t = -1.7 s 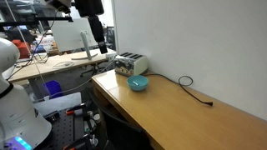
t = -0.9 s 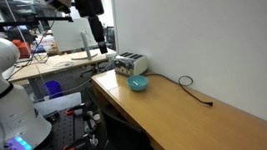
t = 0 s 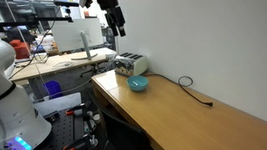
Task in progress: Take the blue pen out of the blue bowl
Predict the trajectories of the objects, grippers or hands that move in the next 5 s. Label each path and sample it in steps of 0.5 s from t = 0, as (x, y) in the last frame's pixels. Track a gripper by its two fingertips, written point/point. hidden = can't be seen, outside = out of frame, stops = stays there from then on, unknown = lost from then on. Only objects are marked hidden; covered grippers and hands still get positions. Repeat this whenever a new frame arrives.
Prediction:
gripper: (124, 36)/(117, 36) (129, 36)/(122, 36) (128, 39)/(121, 39) (129, 51)/(121, 50) (130, 65)/(122, 63) (137, 72)/(127, 70) (137, 71)/(127, 69) (135, 75)/(124, 74) (139, 71)/(128, 73) (142, 68)/(133, 71) (142, 70)/(133, 72)

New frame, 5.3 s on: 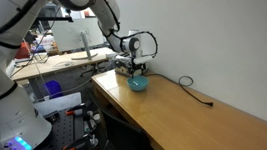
blue and white pen: (137, 85) (134, 86) (135, 87) (134, 87) (136, 87) (136, 86) (137, 85) (138, 83) (138, 80) (138, 77) (139, 78)
gripper: (142, 75)/(133, 78) (137, 84)/(128, 88) (135, 81)/(127, 85) (140, 80)/(131, 84) (141, 84)/(132, 87) (139, 87)/(133, 89) (138, 86)/(137, 86) (139, 85)/(137, 85) (139, 83)/(138, 83) (137, 77)/(136, 78) (139, 79)/(138, 80)

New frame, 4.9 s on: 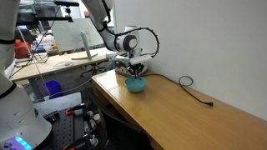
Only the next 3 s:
blue and white pen: (137, 77) (145, 82) (149, 84) (154, 86) (156, 88) (155, 90) (155, 91)
gripper: (138, 78)/(136, 78) (147, 83)/(146, 83) (151, 80)/(149, 80) (157, 83)/(155, 83) (160, 81)/(153, 81) (152, 74)/(142, 76) unknown

